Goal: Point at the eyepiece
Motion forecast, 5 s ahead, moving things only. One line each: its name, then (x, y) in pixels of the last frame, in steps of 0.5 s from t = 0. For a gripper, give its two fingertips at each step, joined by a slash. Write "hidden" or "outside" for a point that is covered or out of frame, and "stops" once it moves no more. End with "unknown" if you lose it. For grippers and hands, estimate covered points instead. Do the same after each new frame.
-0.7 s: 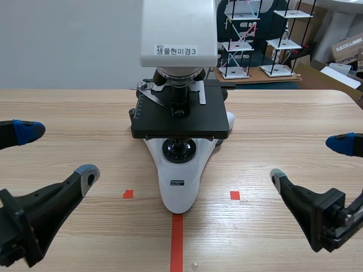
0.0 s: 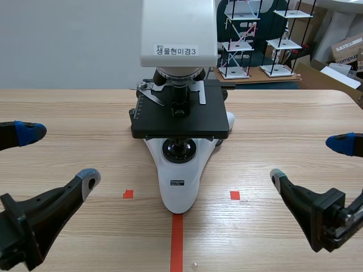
robot's right gripper: (276, 169)/(328, 139) outside outside outside outside outside outside stops

